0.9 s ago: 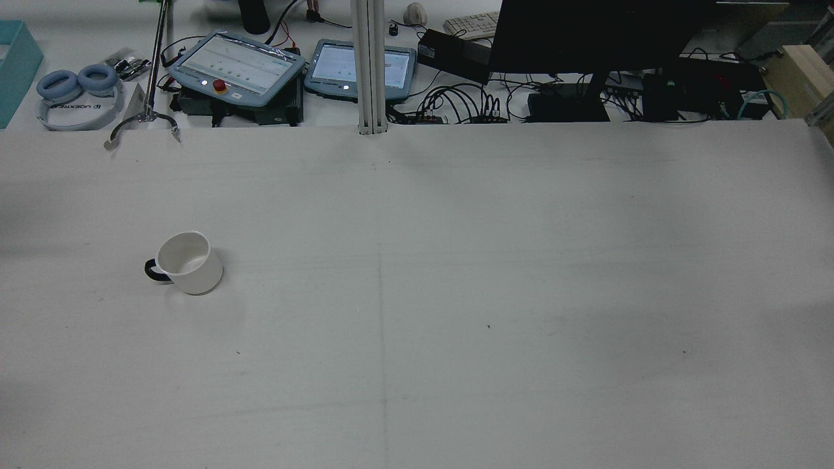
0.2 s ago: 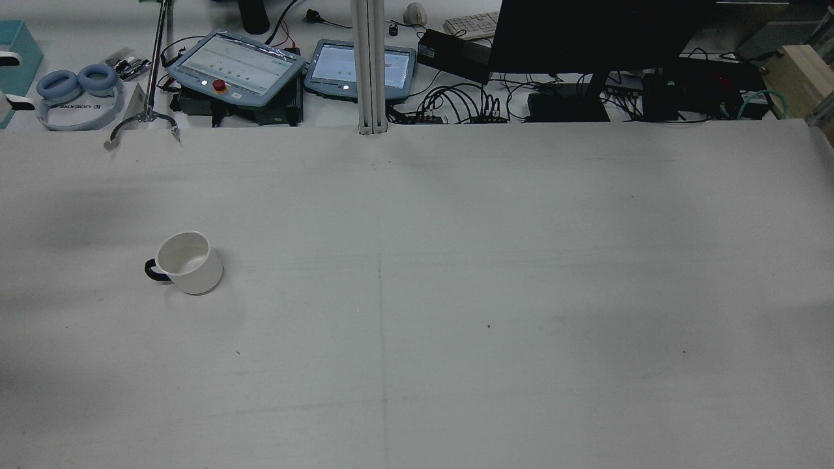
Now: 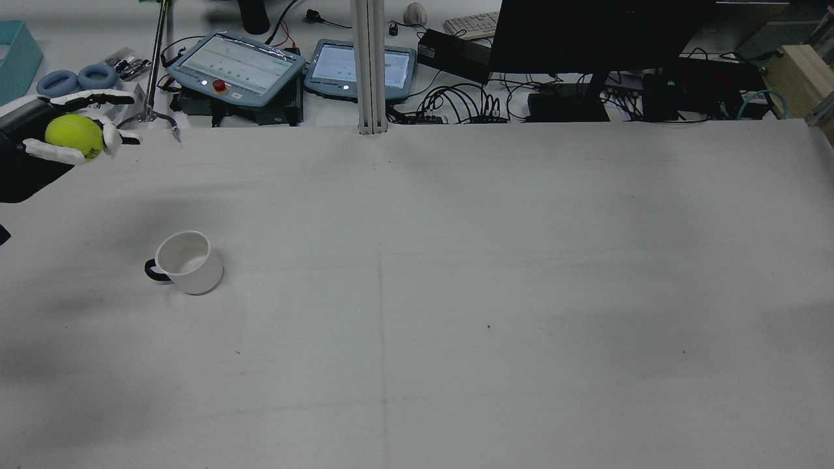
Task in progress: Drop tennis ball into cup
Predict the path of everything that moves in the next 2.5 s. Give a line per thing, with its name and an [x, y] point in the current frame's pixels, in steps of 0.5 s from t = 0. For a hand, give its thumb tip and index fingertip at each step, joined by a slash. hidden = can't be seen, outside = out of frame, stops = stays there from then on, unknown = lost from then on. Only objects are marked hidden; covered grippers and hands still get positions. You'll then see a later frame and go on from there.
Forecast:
yellow tennis ball: [74, 138] [150, 194] [176, 244] [186, 261] stops
robot hand: [82, 159]/[110, 151] [158, 209]/[176, 201] [160, 205]/[184, 190] [144, 191]/[177, 171] outside outside

